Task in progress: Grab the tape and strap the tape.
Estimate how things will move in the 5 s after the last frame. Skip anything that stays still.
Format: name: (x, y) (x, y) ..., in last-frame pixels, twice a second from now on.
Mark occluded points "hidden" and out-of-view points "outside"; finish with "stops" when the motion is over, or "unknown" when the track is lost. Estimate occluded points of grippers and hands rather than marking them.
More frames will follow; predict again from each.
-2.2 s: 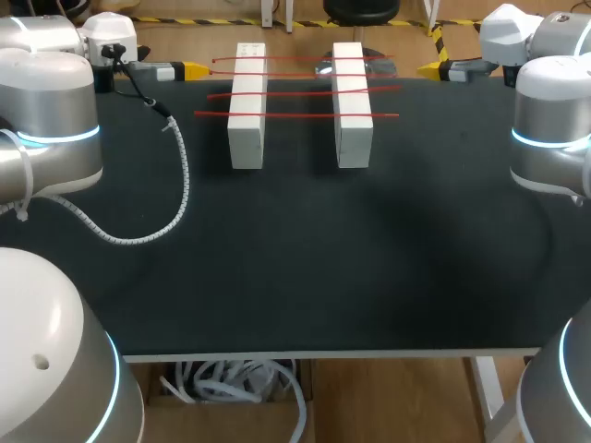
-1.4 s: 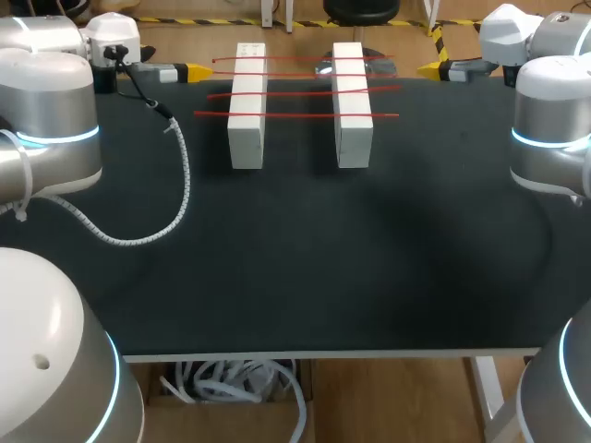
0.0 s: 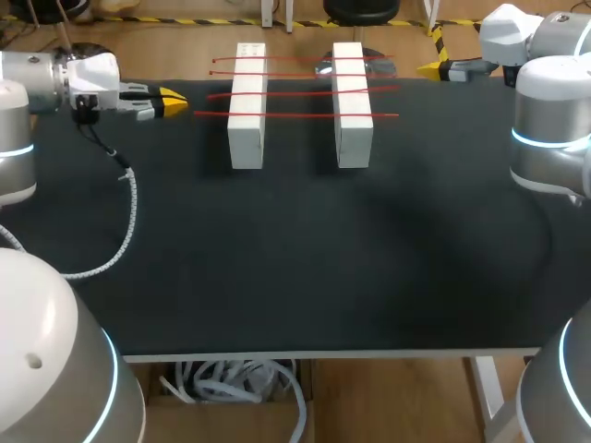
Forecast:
robot's left gripper: (179, 101) (184, 105) (189, 106) (196, 108) (200, 107) stops

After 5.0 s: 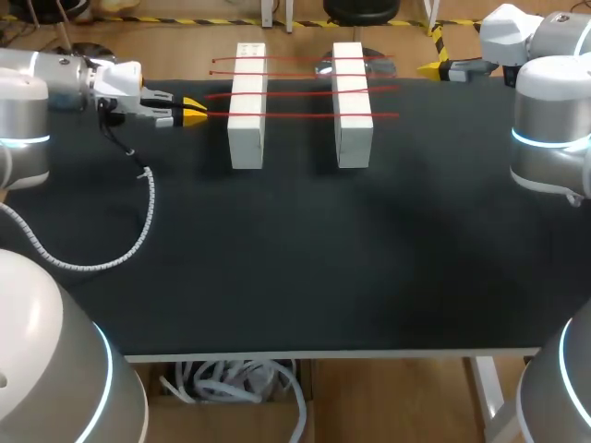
red wire tie: (296, 115) (294, 110) (290, 101) (297, 64) (324, 25) (374, 6) hidden hidden hidden hidden hidden
robot's left gripper: (200, 112) (199, 111) (194, 93) (204, 48) (223, 9) outside outside outside stops
robot's right gripper: (448, 48) (448, 48) (448, 48) (448, 48) (448, 48) (448, 48) (448, 48) (448, 48) (448, 48) (440, 42) (426, 28)

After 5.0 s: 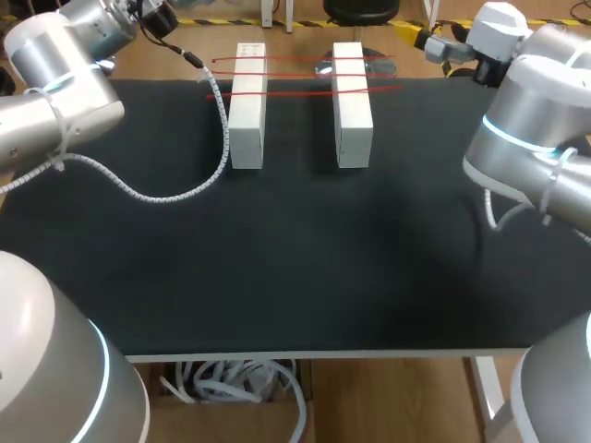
robot's right gripper: (426, 28) (419, 24) (408, 29) (405, 23) (410, 14) (442, 0) outside outside outside outside outside

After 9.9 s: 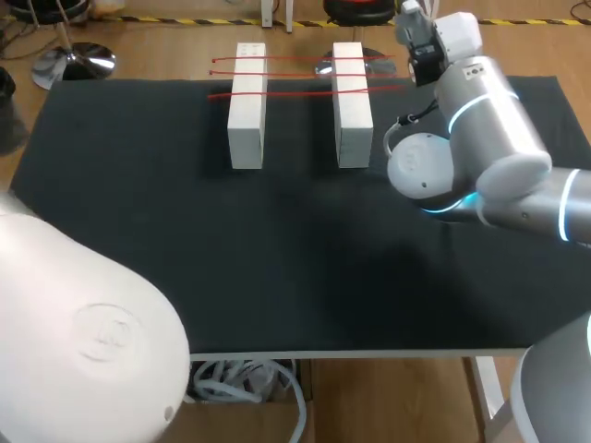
red wire tie: (356, 1) (340, 4) (342, 3) (344, 2) (345, 2) (347, 2) (348, 2) (332, 4) (330, 4) (322, 12) (320, 18)

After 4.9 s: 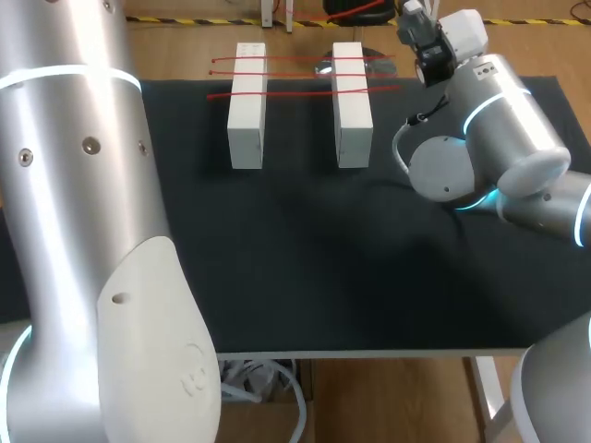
robot's right gripper: outside outside outside outside outside outside outside (401, 2) outside outside outside

